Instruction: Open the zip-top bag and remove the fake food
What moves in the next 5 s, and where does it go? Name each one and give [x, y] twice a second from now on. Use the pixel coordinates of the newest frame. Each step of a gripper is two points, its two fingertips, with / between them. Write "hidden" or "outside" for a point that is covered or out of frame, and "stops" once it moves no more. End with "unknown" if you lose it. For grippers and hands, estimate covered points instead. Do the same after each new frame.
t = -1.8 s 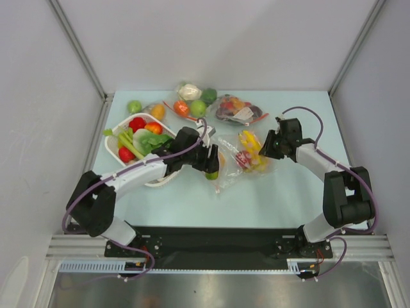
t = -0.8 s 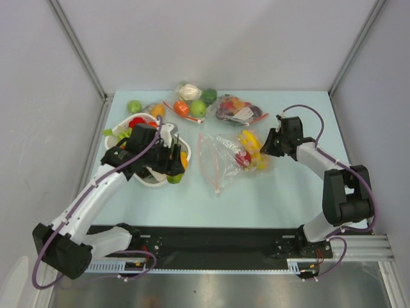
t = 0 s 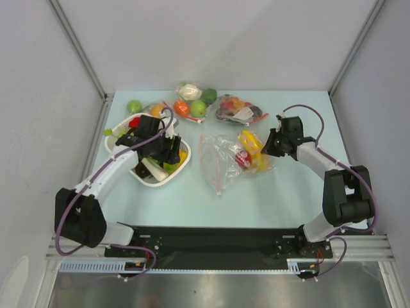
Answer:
clear zip-top bag with pink seal: [234, 159] [234, 159] [234, 159] [234, 159] [234, 159] [235, 159] [238, 159] [242, 158] [244, 155] [243, 153] [242, 153]
red fake apple: [243, 159] [243, 159] [243, 159] [243, 159] [243, 159] [243, 159] [243, 159] [242, 160] [237, 160] [233, 159] [230, 158]
yellow fake banana bunch: [252, 152] [252, 152] [252, 152] [252, 152] [252, 152] [252, 152] [253, 152] [252, 152] [247, 151] [244, 150] [242, 151]
robot's left gripper: [166, 156]/[179, 160] [167, 154]/[180, 159] [163, 155]/[181, 162] [165, 148]/[183, 156] [182, 153]/[198, 164] [197, 164]/[210, 171] [204, 163]/[212, 167] [210, 160]/[220, 164] [223, 164]/[236, 170] [228, 159]/[241, 164] [229, 156]/[242, 162]
robot's right gripper: [262, 152]/[263, 152] [263, 152]/[263, 152] [263, 152]/[263, 152] [263, 152]/[263, 152] [263, 152]/[263, 152] [263, 152]/[263, 152] [263, 153]/[263, 153] [263, 154]/[263, 154] [256, 151]/[256, 151] [254, 151]/[254, 151] [250, 151]/[250, 151]

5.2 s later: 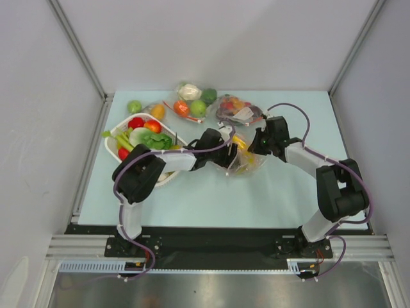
red fake apple: [229, 158] [224, 162] [219, 166] [208, 164] [188, 151] [137, 144] [125, 154] [128, 157] stops
yellow fake banana bunch: [242, 151] [241, 151] [245, 156] [249, 162] stops
robot's left gripper: [229, 160]/[239, 164] [221, 164]/[232, 169] [215, 163]/[226, 168] [207, 162]/[219, 168] [190, 149]/[202, 153] [132, 141]/[147, 140] [116, 155]/[131, 150] [120, 159]/[134, 154] [121, 157]/[139, 151] [112, 157]/[132, 150] [130, 147]/[151, 146]
robot's right gripper: [249, 151]/[249, 151] [250, 151]/[250, 151] [258, 160]/[258, 160] [263, 171]/[263, 171] stops

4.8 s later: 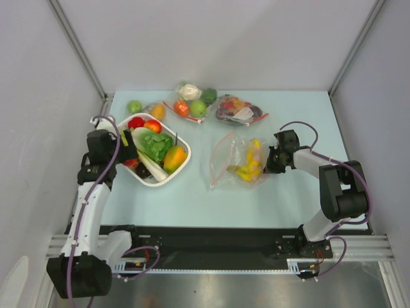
clear zip-top bag with pink seal: [239, 160] [239, 160] [240, 161] [240, 162] [243, 164] [246, 166] [249, 167] [251, 167] [248, 165] [243, 155] [241, 148]
yellow fake banana bunch: [249, 162] [249, 162] [249, 163] [250, 164] [251, 165] [252, 165] [250, 167] [249, 168] [247, 165] [243, 152] [242, 145]
robot's left gripper: [115, 152]/[135, 147] [180, 147]/[198, 153] [217, 154]/[225, 160] [222, 157]/[229, 165] [227, 163]/[234, 175] [234, 167]/[238, 174] [235, 175]/[235, 176] [235, 174]/[235, 175] [234, 172]/[234, 173] [236, 156]/[236, 156] [237, 154]/[238, 154]
robot's right gripper: [265, 171]/[265, 171] [265, 171]/[265, 171] [265, 172]/[265, 172] [266, 173]/[266, 173] [266, 173]/[266, 173] [266, 174]/[266, 174] [275, 170]/[275, 170] [277, 171]/[277, 171] [278, 169]/[278, 169] [263, 154]/[275, 156] [238, 158]/[251, 156]

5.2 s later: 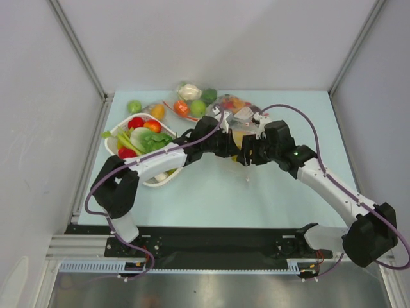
clear zip-top bag with pink seal: [241, 147] [243, 147] [247, 149] [248, 147] [248, 146] [251, 148] stops
yellow fake banana bunch: [242, 144] [243, 146] [245, 150] [247, 157] [228, 164] [186, 147] [155, 133] [138, 132] [145, 139] [148, 142] [148, 146]
robot's left gripper: [238, 151]/[239, 152] [238, 150]/[238, 150] [238, 155]/[239, 155] [236, 161]/[236, 161] [212, 167]/[212, 167] [176, 157]/[176, 157] [146, 134]/[147, 134] [137, 143]/[138, 143] [143, 154]/[144, 154] [148, 155]/[149, 155] [148, 158]/[150, 158]
robot's right gripper: [237, 159]/[250, 157] [245, 165]/[250, 165] [257, 162]/[257, 162] [264, 162]/[264, 162] [266, 160]/[266, 160] [269, 158]/[269, 158] stops

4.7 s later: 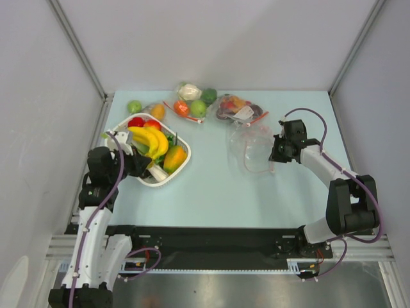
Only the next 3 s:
yellow fake banana bunch: [150, 144] [147, 148] [144, 153] [143, 155] stops
robot's left gripper: [148, 158]/[149, 159] [147, 159]/[150, 159] [143, 168]/[152, 165] [138, 170]/[155, 164] [124, 157]/[145, 151] [120, 150]/[142, 144] [118, 145]/[140, 139]
robot's right gripper: [270, 159]/[270, 159] [270, 159]/[270, 159] [269, 159]/[269, 159] [269, 159]/[269, 159] [269, 159]/[270, 160] [267, 155]/[283, 157] [276, 142]/[296, 146]

